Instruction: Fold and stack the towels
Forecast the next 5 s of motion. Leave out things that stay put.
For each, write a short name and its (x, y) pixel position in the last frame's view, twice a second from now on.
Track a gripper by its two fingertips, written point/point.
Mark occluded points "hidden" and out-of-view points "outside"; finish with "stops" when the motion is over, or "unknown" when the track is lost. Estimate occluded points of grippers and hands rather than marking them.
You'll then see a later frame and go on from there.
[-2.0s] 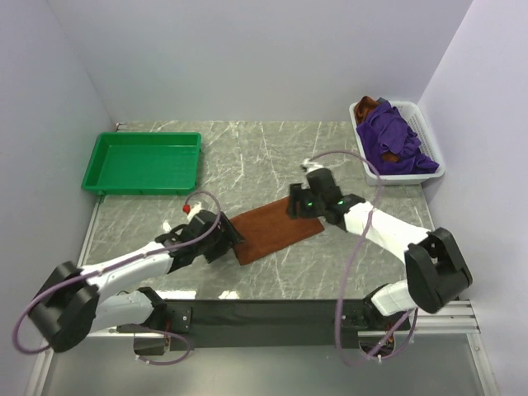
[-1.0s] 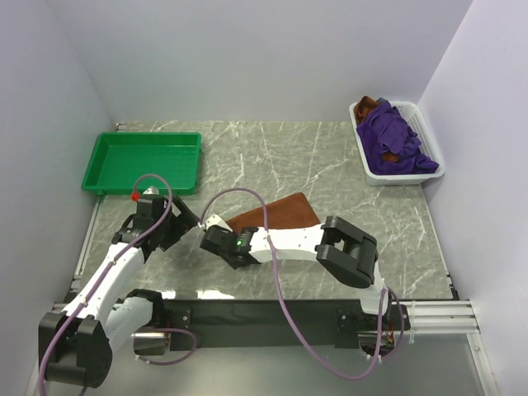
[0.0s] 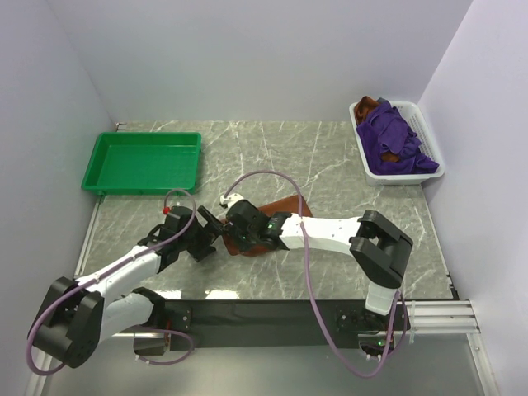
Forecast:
robot's left gripper: (215, 248)/(231, 230) (191, 242)/(208, 223) (173, 231)/(194, 214) (175, 230)/(196, 214) (181, 232)/(201, 217) (221, 261)/(241, 250) (232, 268)/(245, 260) (234, 266)/(243, 259) (236, 264)/(239, 262) stops
robot's right gripper: (236, 245)/(236, 245) (225, 250)/(235, 243) (226, 254)/(236, 247) (227, 252)/(236, 246) (228, 251)/(242, 243) (298, 223)/(311, 224) (315, 225)/(324, 228) (314, 222)/(323, 226) (313, 221)/(321, 225) (313, 224)/(322, 228) (313, 226)/(321, 229)

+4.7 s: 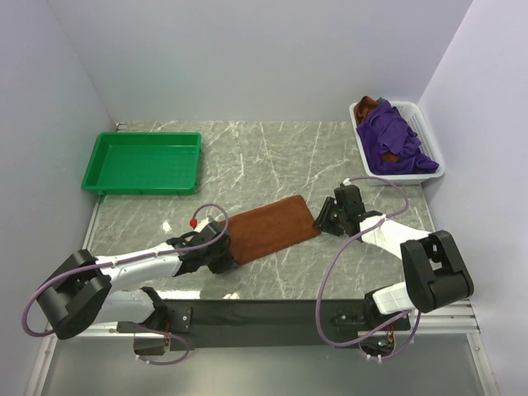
brown towel with white tag: (269, 229) (269, 229) (269, 229) (271, 229) (269, 227) (267, 216) (263, 213) (262, 211) (262, 215) (264, 218) (265, 220)
robot's left gripper: (237, 265)/(238, 264) (237, 265)/(237, 264) (237, 264)/(237, 264) (235, 253)/(236, 253) (221, 224)/(221, 224) (217, 205)/(217, 205) (212, 193)/(212, 193) (211, 183)/(211, 183) (212, 199)/(212, 199) (216, 216)/(216, 215) (220, 227)/(220, 227)
robot's right gripper: (313, 225)/(321, 228) (313, 227)/(322, 231) (314, 232)/(318, 233) (319, 234)/(319, 234) (313, 202)/(313, 202) (304, 172)/(304, 172) (297, 167)/(297, 167) (297, 166)/(297, 166) (299, 178)/(299, 178) (303, 188)/(303, 188) (308, 201)/(308, 201)

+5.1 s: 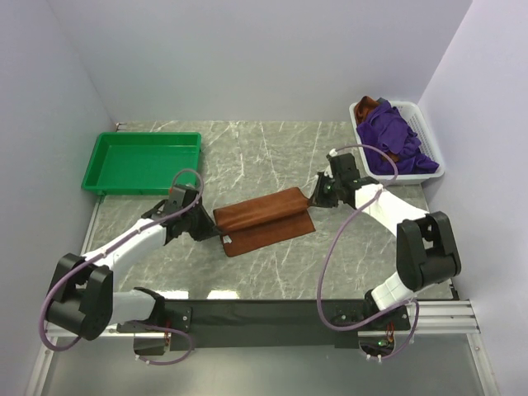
robot's left gripper: (221, 232)/(221, 232) (224, 243)/(225, 243) (225, 245)/(226, 244) (225, 253)/(225, 253) (227, 255)/(227, 255) (230, 259)/(230, 259) (219, 263)/(237, 252) (235, 247)/(239, 245) (227, 253)/(231, 251) (227, 227)/(236, 222) (227, 223)/(231, 221)
robot's right gripper: (310, 203)/(310, 203) (312, 210)/(312, 210) (313, 210)/(313, 210) (314, 222)/(314, 222) (315, 223)/(315, 223) (316, 222)/(316, 222) (315, 216)/(323, 218) (303, 213)/(306, 214) (304, 221)/(308, 223) (300, 190)/(303, 191) (294, 191)/(297, 192)

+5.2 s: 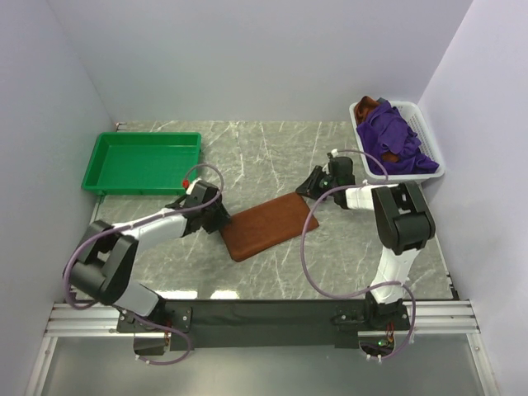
brown towel with white tag: (267, 226) (267, 226) (267, 226) (267, 226) (267, 226) (264, 224) (262, 224) (261, 225) (259, 225) (241, 198) (213, 176)
robot's left gripper: (222, 225)/(231, 219) (181, 210)/(202, 194) (155, 223)/(178, 207) (154, 222)/(177, 206) (158, 223)/(181, 207) (189, 242)/(206, 224) (216, 242)/(230, 224) (227, 243)/(234, 230) (225, 237)/(225, 237) (215, 180)/(215, 180) (187, 152)/(187, 152)
robot's right gripper: (297, 190)/(300, 191) (266, 196)/(283, 192) (228, 253)/(243, 240) (229, 260)/(240, 248) (237, 252)/(237, 252) (235, 247)/(235, 247) (234, 247)/(234, 247) (232, 247)/(232, 247) (225, 250)/(240, 240) (258, 241)/(279, 228) (267, 252)/(288, 236)

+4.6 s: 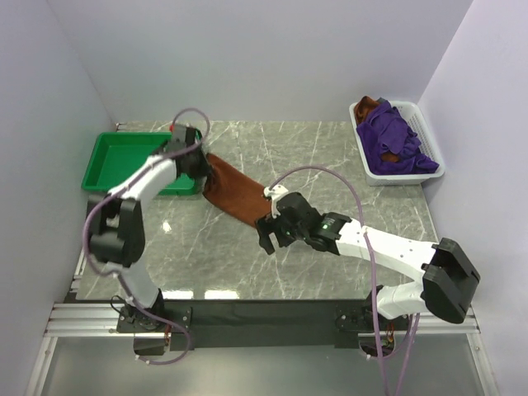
brown towel with white tag: (237, 191) (207, 173) (181, 158) (173, 159) (167, 161) (160, 165) (155, 166) stops
robot's left gripper: (211, 174)/(211, 174) (183, 149)/(183, 149) (146, 152)/(146, 152) (137, 153)/(137, 153) (133, 153)/(133, 153) (131, 154)/(131, 154) (124, 157)/(125, 157) (98, 164)/(121, 156) (143, 150)/(171, 139) (191, 199)/(216, 196) (191, 197)/(216, 194)
robot's right gripper: (261, 243)/(281, 229) (267, 252)/(287, 236) (264, 251)/(283, 234) (262, 251)/(280, 234) (262, 250)/(280, 234) (263, 251)/(281, 234) (263, 251)/(281, 234) (266, 244)/(286, 229) (336, 152)/(364, 159) (389, 127)/(407, 138) (393, 134)/(393, 135)

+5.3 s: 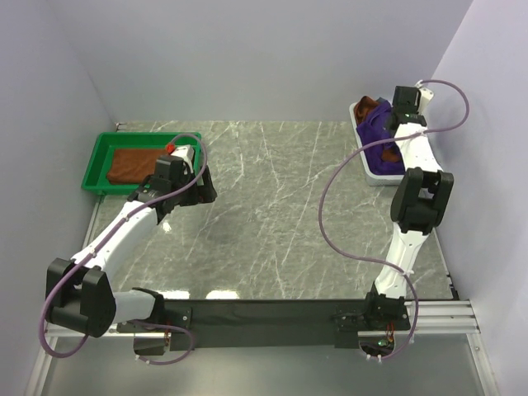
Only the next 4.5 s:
purple towel: (392, 142) (388, 143) (385, 144) (386, 145) (386, 146) (387, 146) (388, 142) (389, 134) (385, 114) (375, 98)
robot's right gripper: (397, 129)/(397, 129) (409, 101)/(415, 105) (382, 135)/(398, 145) (341, 138)/(359, 139) (346, 149)/(358, 143) (353, 143)/(358, 139) (356, 139)/(356, 139) (378, 77)/(378, 77) (381, 14)/(381, 14) outside

